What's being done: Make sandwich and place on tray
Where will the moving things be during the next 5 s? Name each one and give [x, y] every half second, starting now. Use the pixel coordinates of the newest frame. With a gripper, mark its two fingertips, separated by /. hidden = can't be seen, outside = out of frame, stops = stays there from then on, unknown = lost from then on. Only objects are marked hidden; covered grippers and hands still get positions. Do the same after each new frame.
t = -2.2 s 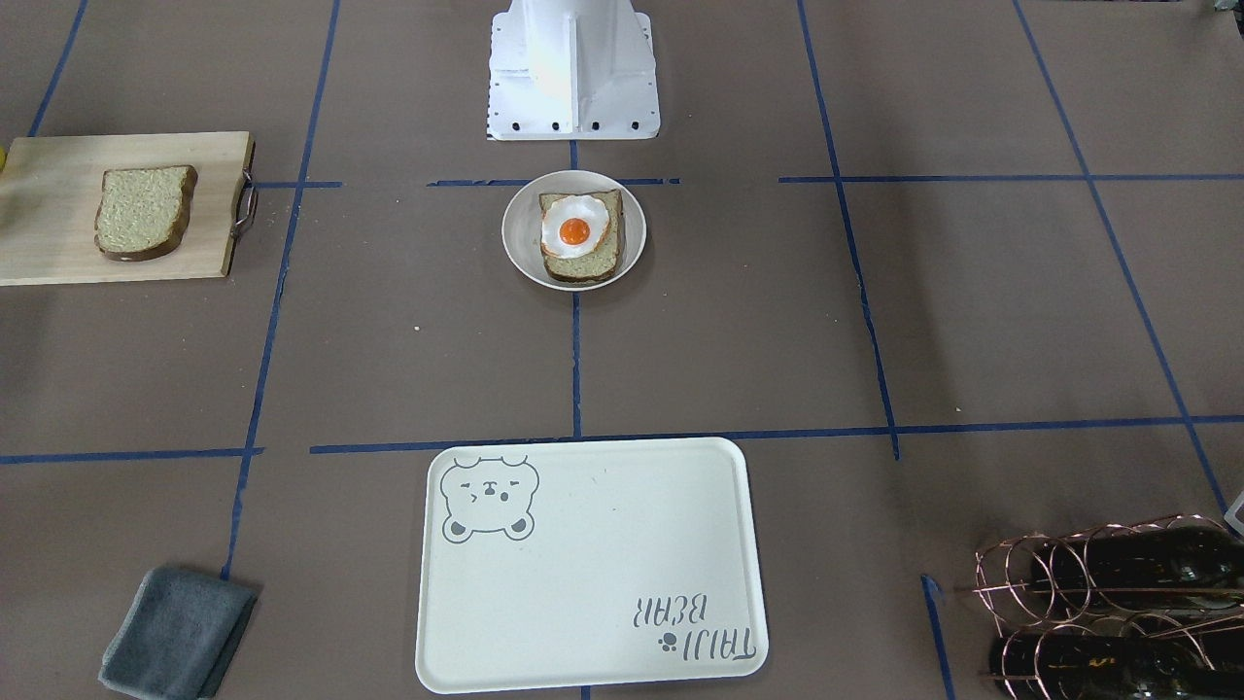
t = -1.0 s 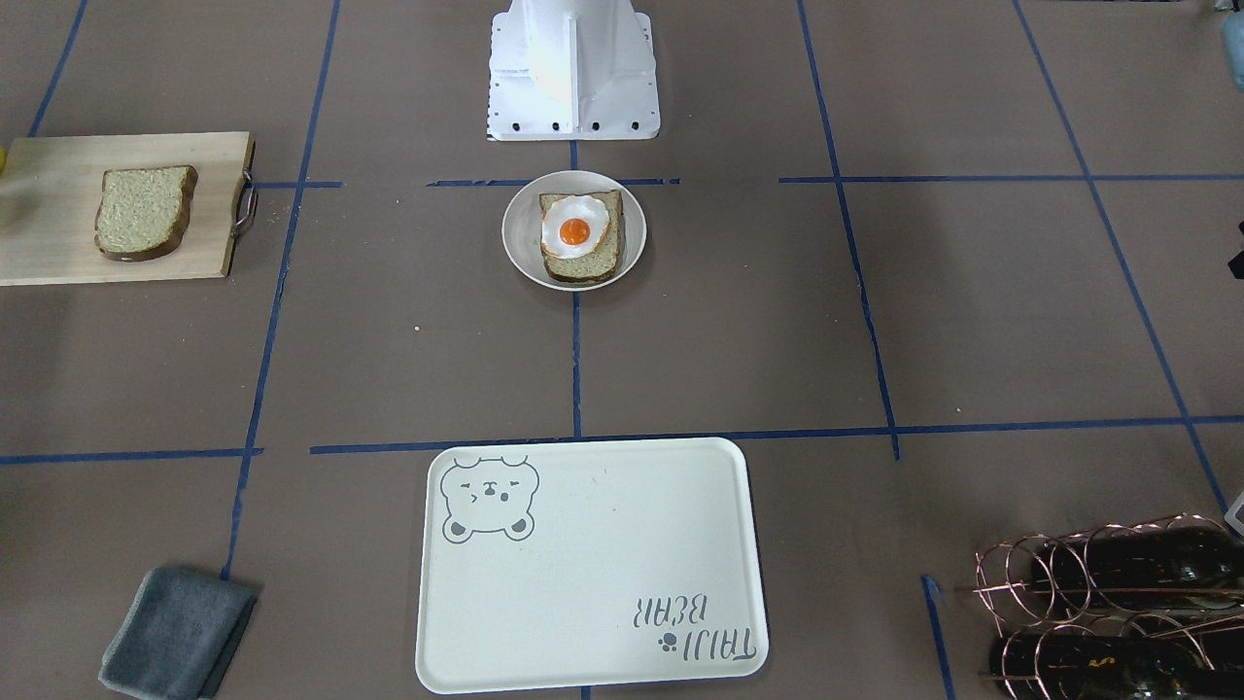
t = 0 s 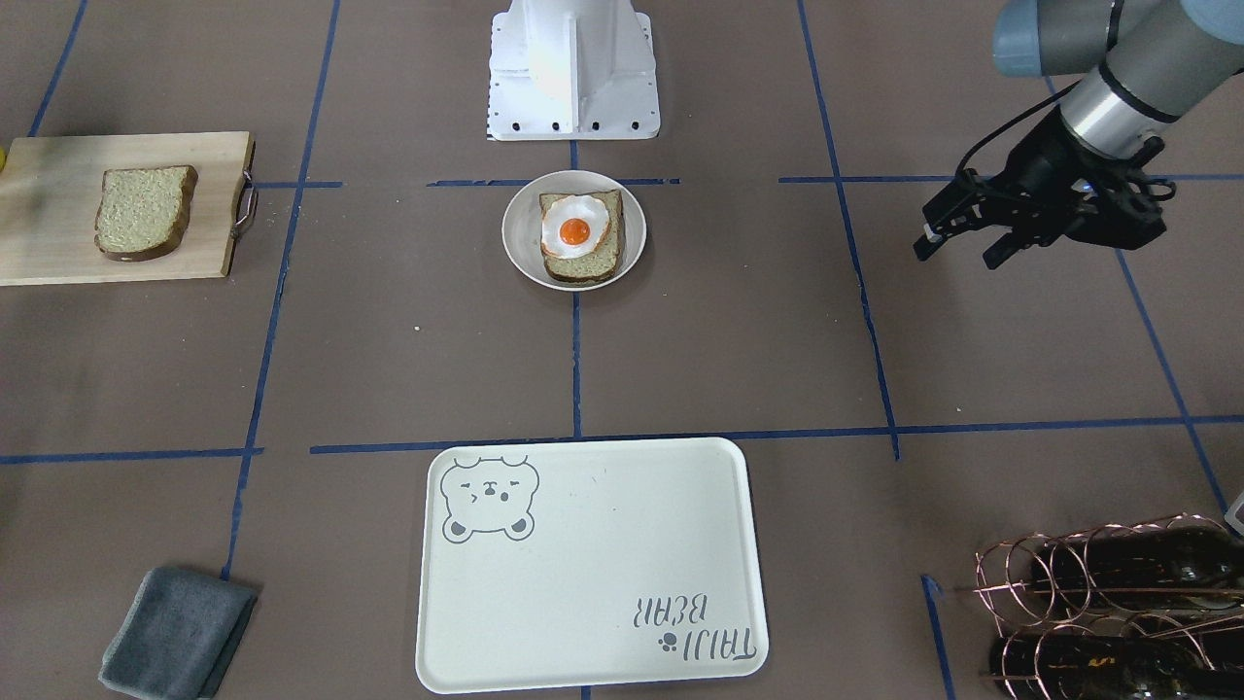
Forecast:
plain bread slice: [146, 210] [146, 210] [146, 210] [145, 210] [145, 210] [144, 210] [147, 210] [160, 207] [183, 199] [248, 204] [370, 225]
robot's left gripper: [990, 266]/[926, 257] [857, 245]/[796, 241] [819, 237]/[759, 235] stops
robot's right gripper: outside [66, 216]/[6, 223] [114, 209]/[60, 216] [118, 209]/[82, 213] [119, 208]/[89, 212] [120, 207]/[93, 211] [111, 209]/[108, 210] [120, 201]/[116, 202] [129, 185]/[128, 186] [195, 192]/[194, 193] [325, 215]/[323, 216]

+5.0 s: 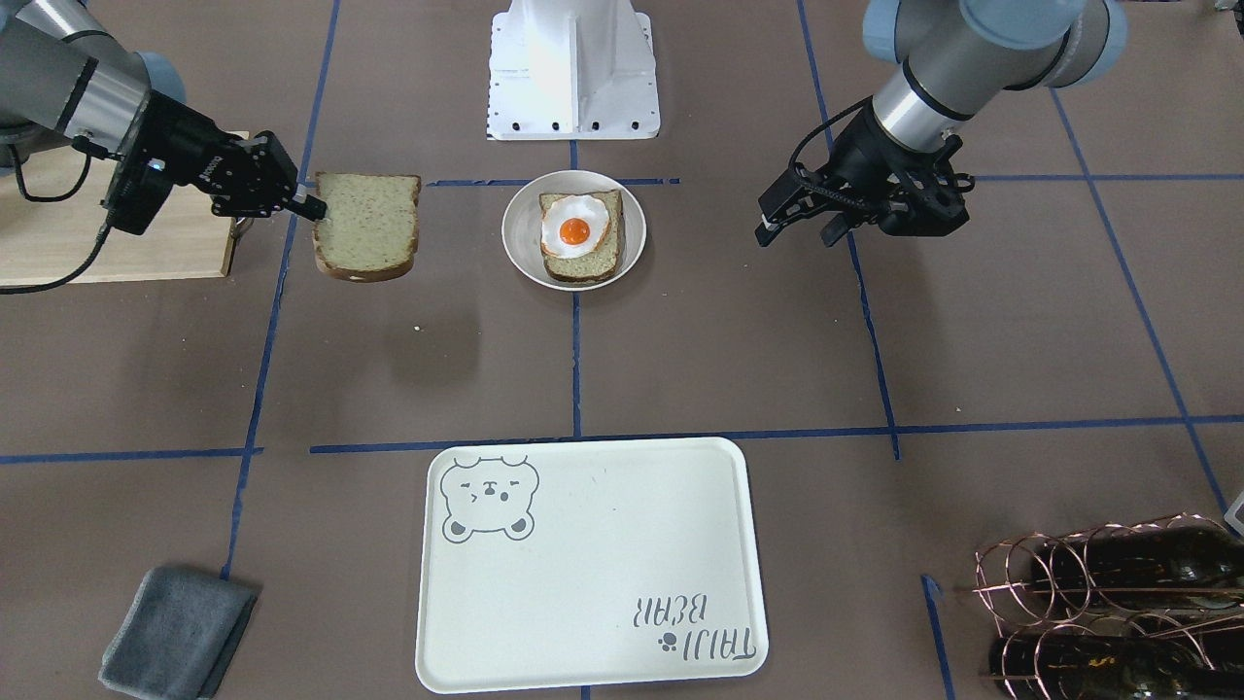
plain bread slice: [365, 226] [477, 219] [581, 212] stops
robot's left gripper: [822, 242]/[762, 241] [824, 246]/[765, 246] [824, 248]/[765, 248] [823, 247]/[764, 249] [821, 252]/[762, 254] [802, 253]/[745, 255] [736, 234]/[679, 236] [679, 225]/[645, 227] [665, 226]/[637, 228] [655, 223]/[632, 224] [650, 226]/[629, 228]
robot's right gripper: [319, 215]/[318, 216] [474, 216]/[472, 218] [547, 202]/[545, 204] [548, 213]/[547, 214] [545, 216]/[542, 217] [559, 198]/[523, 220] [529, 211]/[473, 231] [475, 228]/[411, 239] [455, 223]/[387, 233] stops

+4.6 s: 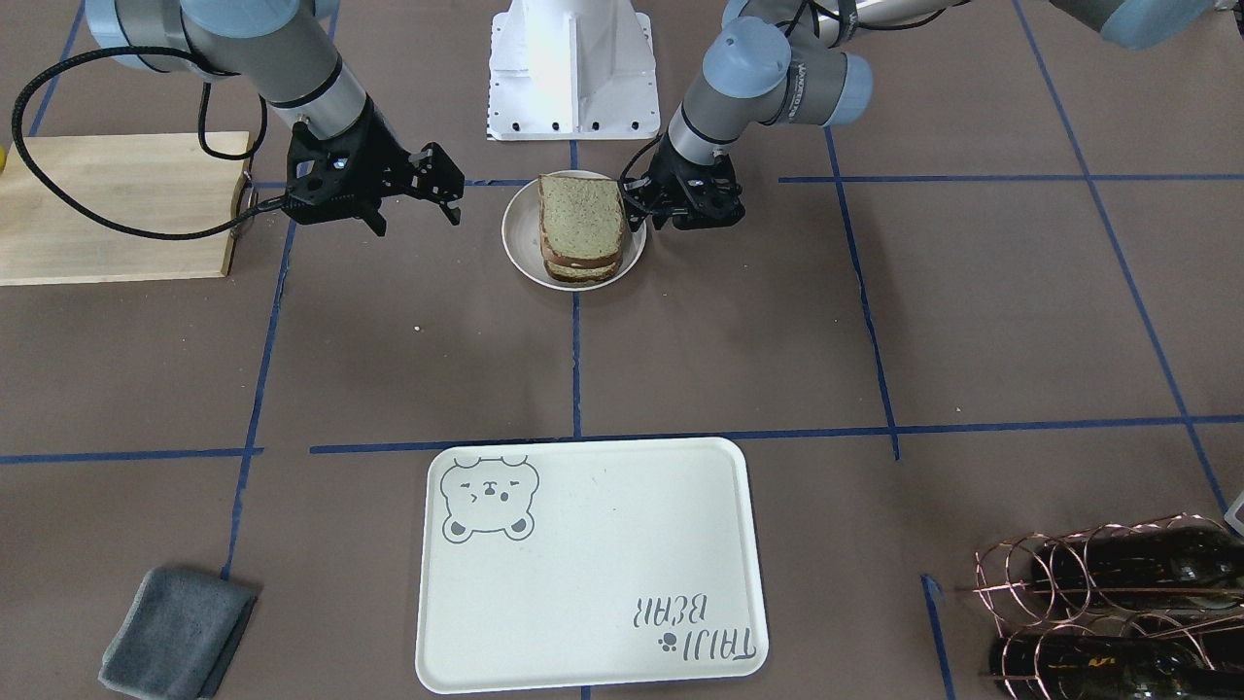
plain bread slice: [581, 220] [580, 222] [578, 224] [564, 226] [555, 242] [576, 353] [589, 458] [590, 504] [588, 521] [587, 535] [588, 539]
round white plate: [573, 229] [572, 230] [571, 232] [557, 234] [547, 250] [568, 363] [581, 471] [583, 518] [582, 536] [581, 551] [583, 554]
bread slice with fried egg: [579, 235] [579, 236] [578, 237] [565, 239] [556, 255] [575, 364] [586, 467] [586, 512] [585, 528] [583, 543] [585, 546]
robot's left gripper: [655, 223]/[632, 225] [649, 226]/[628, 228] [636, 220]/[632, 221] [625, 208]/[621, 208] [611, 217]/[608, 218] [620, 309]/[618, 310] [628, 409]/[627, 411] [627, 472]/[626, 475] [622, 478]/[621, 481] stops
robot's right gripper: [454, 221]/[387, 232] [449, 220]/[381, 230] [442, 220]/[374, 231] [417, 230]/[346, 239] [338, 227]/[258, 238] [198, 227]/[109, 243] [82, 230]/outside [63, 233]/outside stops

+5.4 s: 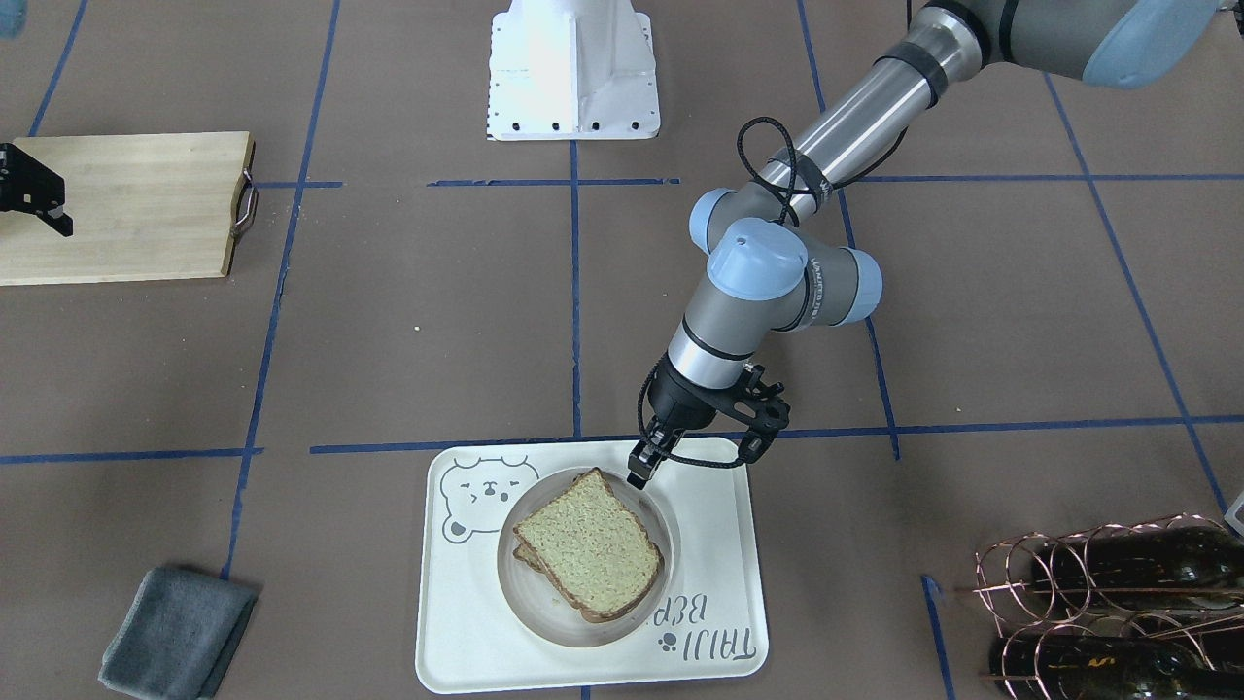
robot's left gripper: [642, 475]/[635, 483] [700, 400]/[669, 422] [805, 311]/[746, 326] [929, 309]/[857, 316] [1134, 307]/[1051, 304] outside outside outside stops
robot's right gripper: [67, 230]/outside [51, 229]/outside outside outside outside outside stops

